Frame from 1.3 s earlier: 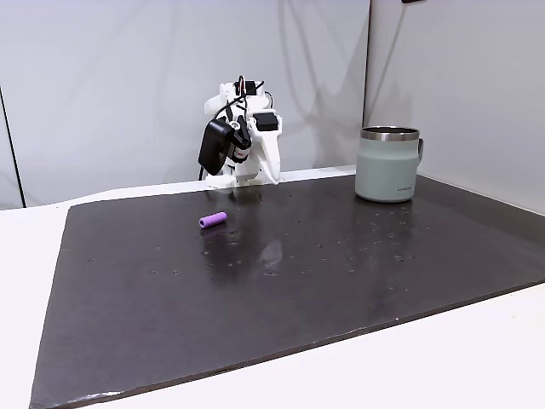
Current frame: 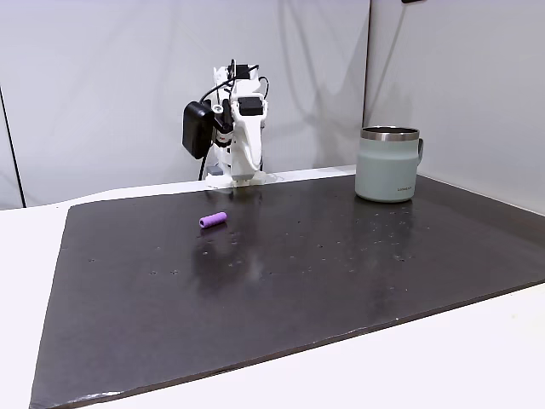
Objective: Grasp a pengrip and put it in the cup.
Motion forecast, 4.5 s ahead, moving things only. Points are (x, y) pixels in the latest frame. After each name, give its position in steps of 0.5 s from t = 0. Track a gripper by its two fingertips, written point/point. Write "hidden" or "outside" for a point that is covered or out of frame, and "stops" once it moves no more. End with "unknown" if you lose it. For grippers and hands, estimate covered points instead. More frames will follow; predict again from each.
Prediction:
purple pen grip: (213, 220) (213, 220) (213, 220) (213, 220) (213, 220) (213, 220) (206, 215) (250, 176) (312, 131) (373, 112)
white robot gripper: (256, 170)/(254, 170) (234, 179)/(233, 178) (213, 192)/(212, 189) (197, 203)/(195, 200) (202, 215)/(192, 212) (222, 222)/(209, 216) (216, 217)/(207, 212) (259, 178)/(251, 173) (319, 133)/(311, 129) (378, 112)/(369, 111)

